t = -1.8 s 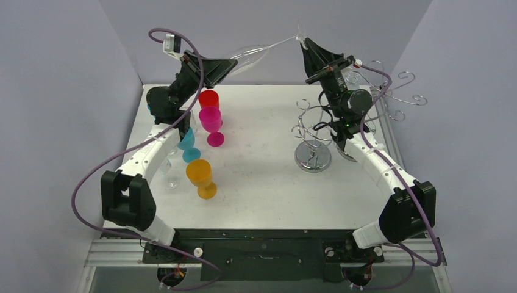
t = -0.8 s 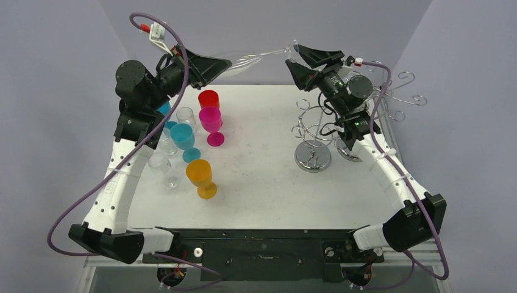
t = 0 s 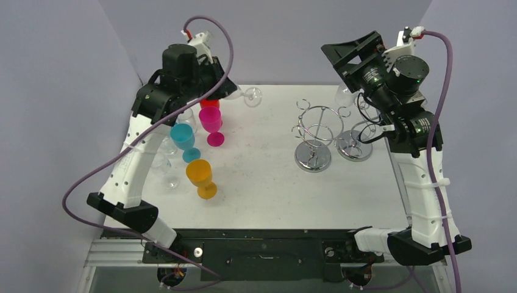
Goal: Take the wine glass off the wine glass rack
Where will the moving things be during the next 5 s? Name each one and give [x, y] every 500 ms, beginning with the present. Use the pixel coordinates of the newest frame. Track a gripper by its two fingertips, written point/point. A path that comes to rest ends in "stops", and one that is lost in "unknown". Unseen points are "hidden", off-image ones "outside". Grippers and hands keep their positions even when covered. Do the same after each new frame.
clear long-stemmed flute glass: [231, 91] [231, 131] [223, 142] [216, 151] stops
robot's left gripper: [234, 87]/[235, 87] [233, 128]/[234, 128] [227, 149]/[228, 149] [219, 143]/[220, 143] [219, 140]/[220, 140] [219, 139]/[222, 140] [215, 130]/[225, 131] [211, 125]/[228, 126] [216, 118]/[238, 120] [224, 119]/[245, 120] [225, 119]/[246, 120]
robot's right gripper: [325, 48]/[333, 63] [332, 65]/[345, 79] [335, 66]/[349, 80] [335, 68]/[349, 82] [334, 69]/[348, 83] [333, 70]/[347, 84] [335, 70]/[349, 84] [349, 64]/[363, 80] [367, 67]/[377, 80] [361, 77]/[369, 86] [353, 80]/[360, 87]

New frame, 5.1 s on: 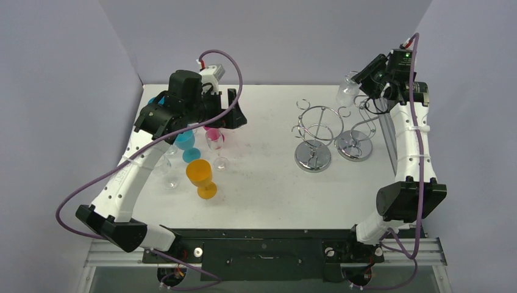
robot's right gripper: [354, 79]/[359, 86] [355, 79]/[357, 82] [356, 79]/[357, 80] [358, 80]/[358, 81] [358, 78]/[358, 78] [359, 74]/[359, 75] stops

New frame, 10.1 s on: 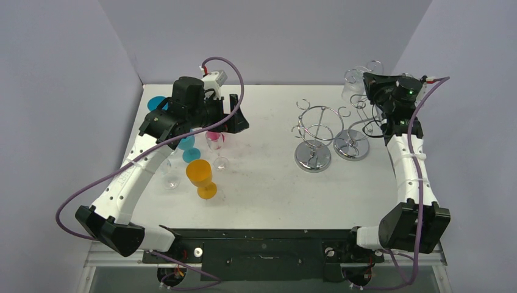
clear short-stemmed goblet: [353, 86] [351, 88] [349, 90] [348, 91] [349, 93] [352, 97] [352, 98] [348, 97] [340, 94] [334, 86] [319, 70]
robot's left gripper: [228, 123]/[247, 124] [228, 123]/[248, 125] [229, 124]/[248, 126] [229, 125]/[248, 127] [230, 124]/[249, 126] [231, 125]/[249, 127] [231, 126]/[250, 128] [231, 126]/[250, 128] [231, 126]/[250, 128] [232, 126]/[251, 127] [241, 112]/[258, 112]
robot's right gripper: [365, 75]/[365, 76] [364, 79]/[364, 79] [363, 81]/[363, 81] [362, 83]/[362, 83] [362, 85]/[362, 85] [364, 85]/[364, 85] [364, 87]/[364, 87] [362, 85]/[362, 85] [350, 82]/[350, 82] [346, 76]/[346, 76] [334, 54]/[334, 54]

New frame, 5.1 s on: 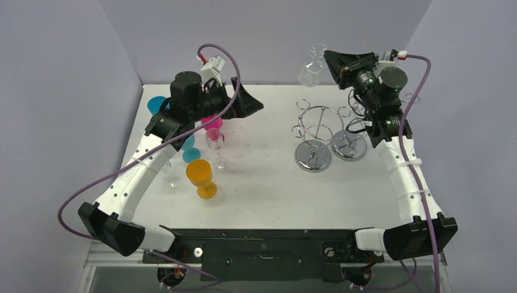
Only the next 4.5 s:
clear short-stemmed goblet: [313, 66] [285, 65] [272, 67] [264, 67] [259, 75] [248, 105] [244, 155] [245, 169] stops
robot's left gripper: [245, 106]/[262, 105] [258, 89]/[267, 84] [258, 75]/[259, 72] [261, 72]/[261, 72] [265, 78]/[265, 78] [251, 116]/[252, 116] [250, 164]/[251, 164] [251, 177]/[252, 177] [245, 172]/[257, 176] [239, 143]/[263, 149]
robot's right gripper: [326, 53]/[326, 53] [300, 51]/[300, 51] [289, 55]/[289, 55] [289, 56]/[289, 56] [304, 64]/[298, 77] [344, 64]/[349, 78] [346, 74]/[354, 88] stops

